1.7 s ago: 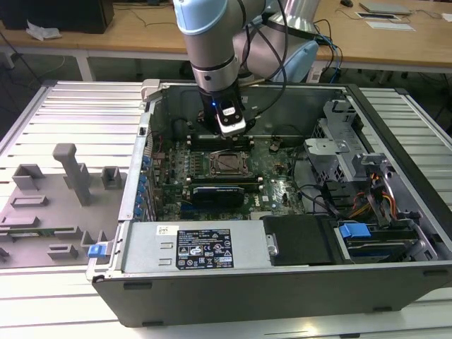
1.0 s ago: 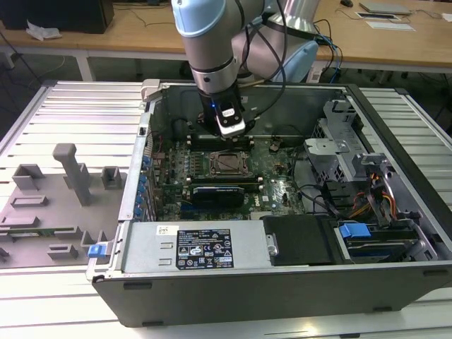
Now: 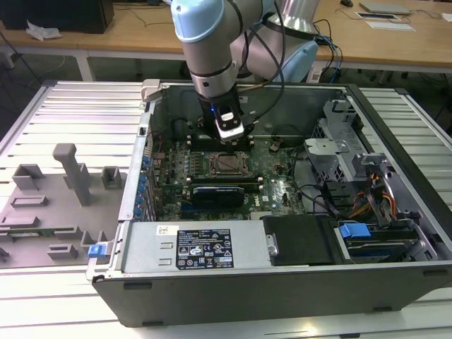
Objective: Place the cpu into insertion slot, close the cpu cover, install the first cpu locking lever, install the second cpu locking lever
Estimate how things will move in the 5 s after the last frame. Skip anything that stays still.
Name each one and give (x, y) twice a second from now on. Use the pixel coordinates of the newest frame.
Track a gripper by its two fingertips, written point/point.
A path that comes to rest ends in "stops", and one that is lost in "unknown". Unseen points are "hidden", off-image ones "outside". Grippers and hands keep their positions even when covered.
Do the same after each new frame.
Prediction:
gripper: (232, 151)/(231, 151) (232, 151)/(231, 151) (232, 148)/(232, 148) (229, 150)/(229, 150) (228, 150)/(228, 150) (228, 152)/(228, 152) (228, 155)/(228, 155) (229, 159)/(229, 159) stops

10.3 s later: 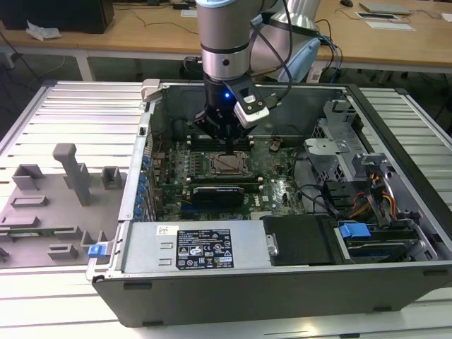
metal CPU locking lever: (220, 153) (220, 153) (220, 154) (220, 154) (219, 156) (218, 157) (217, 158) (216, 160) (215, 161) stops
gripper: (230, 151)/(230, 151) (230, 153)/(230, 153) (231, 157)/(230, 157) (231, 160)/(231, 160) (230, 164)/(230, 164) (228, 166)/(228, 166) (226, 167)/(225, 167) (225, 169)/(225, 169) (224, 169)/(223, 169) (221, 172)/(221, 172) (218, 173)/(218, 173)

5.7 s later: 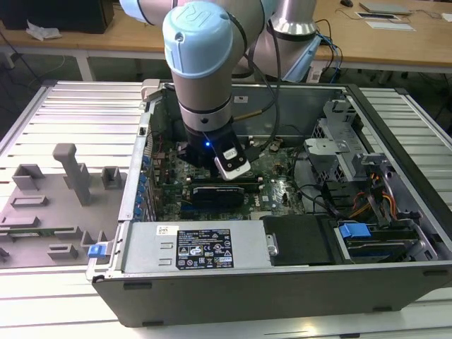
gripper: (215, 174)/(215, 174) (215, 173)/(214, 173) (214, 175)/(213, 175) (213, 175)/(213, 175) (211, 173)/(210, 173) (209, 173)/(209, 173) (208, 172)/(208, 172) (208, 169)/(208, 169) (209, 166)/(209, 166) (214, 170)/(214, 170) (223, 170)/(223, 170)

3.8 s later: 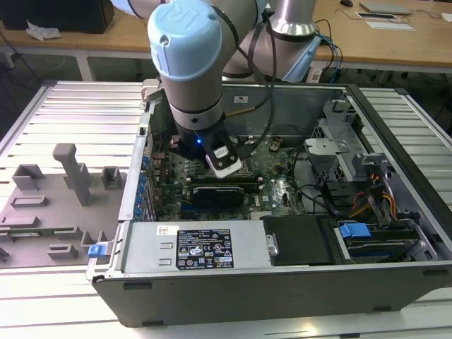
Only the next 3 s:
gripper: (209, 166)/(208, 166) (212, 169)/(212, 169) (219, 170)/(219, 170) (227, 169)/(226, 169) (228, 165)/(228, 165) (231, 162)/(231, 162) (230, 158)/(230, 158)

